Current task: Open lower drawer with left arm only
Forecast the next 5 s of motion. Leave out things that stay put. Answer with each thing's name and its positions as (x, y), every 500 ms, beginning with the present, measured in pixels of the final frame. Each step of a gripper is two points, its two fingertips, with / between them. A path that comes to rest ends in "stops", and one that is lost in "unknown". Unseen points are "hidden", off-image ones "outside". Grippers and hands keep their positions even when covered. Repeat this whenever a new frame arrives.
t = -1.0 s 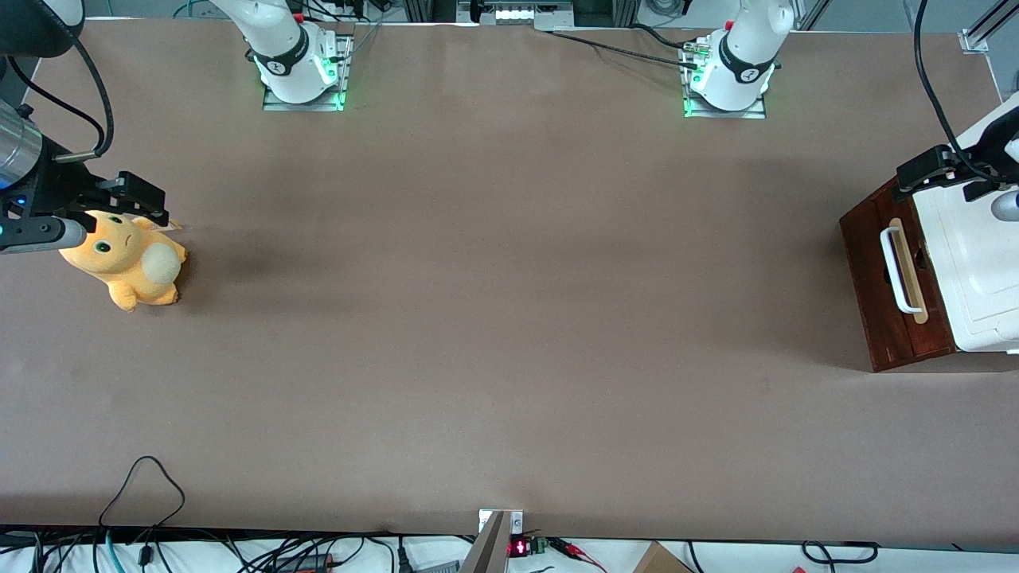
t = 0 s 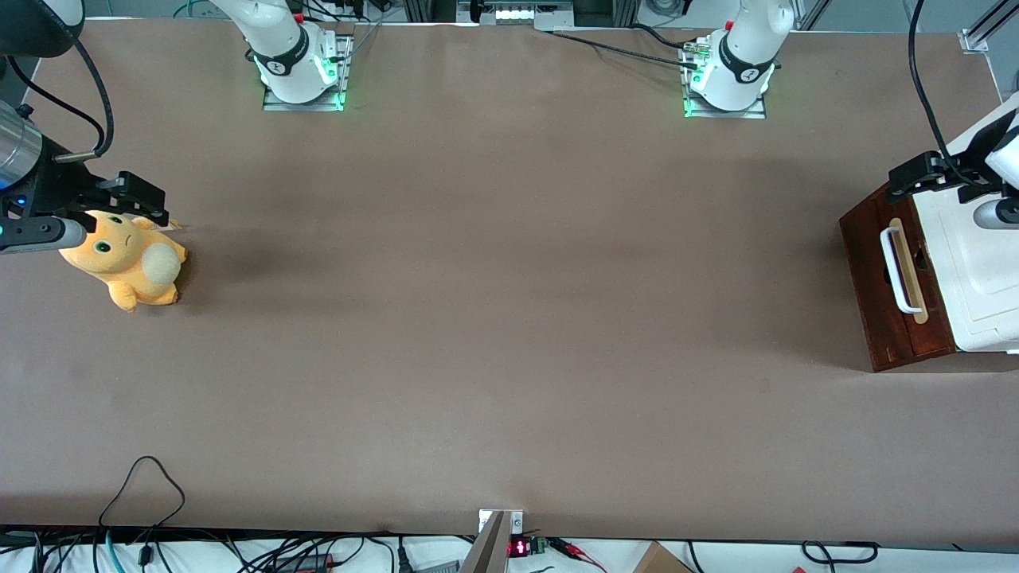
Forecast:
wooden lower drawer with white handle: (966, 269) (966, 269) (966, 269) (966, 269) (966, 269) (966, 269) (966, 269) (966, 269) (966, 269) (959, 269) (945, 270)
gripper: (889, 198)/(957, 198) (894, 204)/(971, 202) (856, 224)/(924, 209) (849, 237)/(895, 218) (859, 254)/(899, 239) (869, 262)/(906, 250) (889, 270)/(916, 261) (893, 272)/(914, 267) (899, 275)/(916, 270) (904, 274)/(912, 271) (897, 276)/(904, 273)

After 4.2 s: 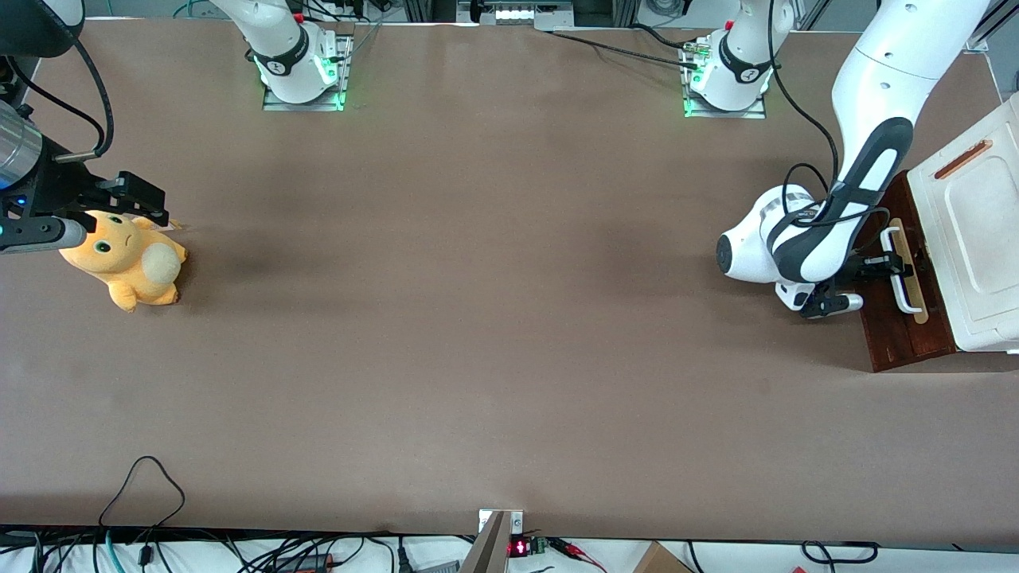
wooden lower drawer with white handle: (966, 269) (952, 270) (938, 270) (925, 271) (917, 271) (909, 272) stops
gripper: (902, 274)/(914, 271) (903, 274)/(911, 272) (883, 277)/(891, 275) (860, 279)/(867, 277) (847, 280)/(854, 278) (832, 286)/(850, 281) (798, 293)/(843, 281) (779, 271)/(838, 259) (836, 241)/(895, 237) (830, 215)/(893, 213) (854, 200)/(920, 197)

